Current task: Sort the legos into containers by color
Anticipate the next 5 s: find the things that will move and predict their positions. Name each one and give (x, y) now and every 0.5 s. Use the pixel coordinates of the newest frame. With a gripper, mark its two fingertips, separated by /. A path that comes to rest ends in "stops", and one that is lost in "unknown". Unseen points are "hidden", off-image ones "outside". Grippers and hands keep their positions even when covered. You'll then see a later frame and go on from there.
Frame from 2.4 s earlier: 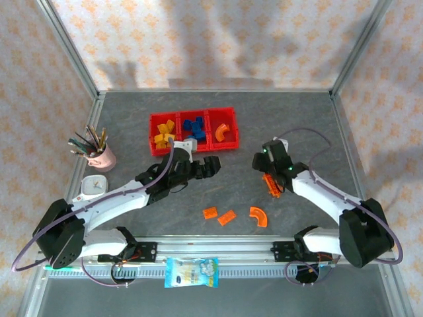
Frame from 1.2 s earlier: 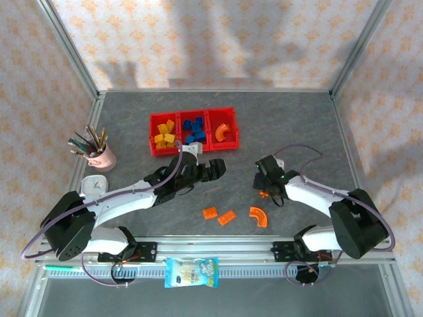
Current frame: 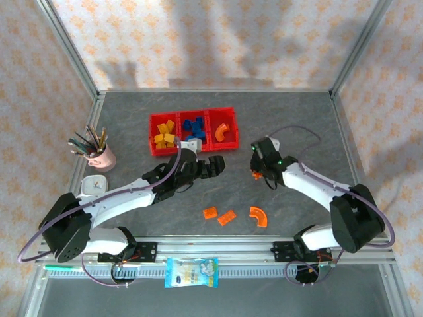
long orange lego piece: (258, 168) (231, 137) (219, 131) (217, 131) (217, 131) (217, 131) (217, 131) (217, 131) hidden hidden hidden
left gripper: (224, 167)/(223, 160) (207, 155)/(204, 148) (203, 153)/(200, 145) (202, 153)/(198, 146) (195, 168)/(192, 161) (189, 174)/(185, 167) (186, 176)/(182, 169) (185, 177)/(182, 170) (188, 170)/(185, 163) (194, 159)/(190, 152) (197, 156)/(193, 148)
right gripper: (252, 170)/(262, 168) (226, 138)/(236, 136) (215, 128)/(226, 126) (215, 137)/(218, 129) (210, 178)/(210, 168) (201, 206)/(203, 197) (200, 217)/(203, 208) (205, 218)/(205, 209) (208, 192)/(207, 183) (211, 149)/(209, 140) (215, 141)/(216, 133)

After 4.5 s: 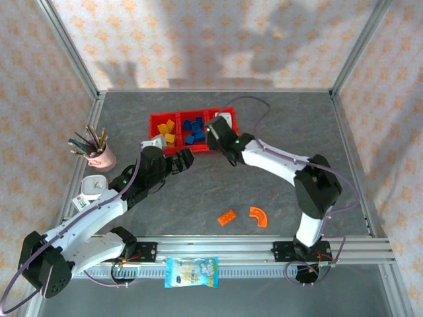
left gripper: (194, 159)/(190, 152) (197, 156)/(193, 148) (200, 152)/(196, 145) (210, 166)/(208, 158) (212, 174)/(210, 167) (211, 174)/(208, 166) (210, 173)/(207, 166) (207, 171)/(204, 163) (204, 168)/(201, 161) (199, 158)/(196, 151) (199, 155)/(195, 147)
right gripper: (211, 149)/(209, 140) (215, 141)/(216, 133) (220, 134)/(223, 125) (237, 169)/(242, 162) (243, 201)/(251, 195) (244, 220)/(253, 212) (244, 222)/(253, 215) (241, 205)/(248, 198) (237, 188)/(243, 181) (224, 150)/(229, 144) (215, 129)/(224, 125)

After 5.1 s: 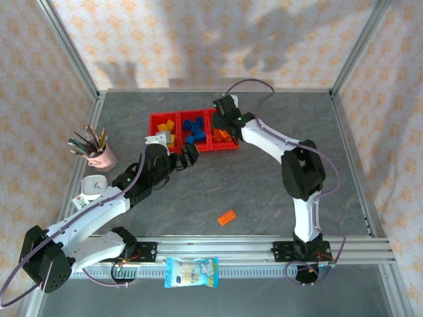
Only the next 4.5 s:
flat rectangular orange lego brick: (227, 217) (227, 217) hidden hidden hidden hidden hidden hidden hidden (221, 127)
left gripper: (199, 155)/(196, 147) (197, 158)/(194, 151) (195, 166)/(192, 159) (192, 174)/(190, 167) (191, 175)/(189, 168) (191, 175)/(188, 168) (191, 171)/(187, 163) (184, 161)/(181, 154) (169, 153)/(164, 148) (154, 146)/(148, 142)
right gripper: (214, 127)/(223, 124) (217, 164)/(218, 154) (216, 194)/(216, 183) (215, 224)/(214, 213) (217, 227)/(215, 217) (219, 223)/(217, 214) (218, 198)/(216, 190) (227, 161)/(227, 152) (257, 149)/(260, 140) (287, 138)/(293, 129)

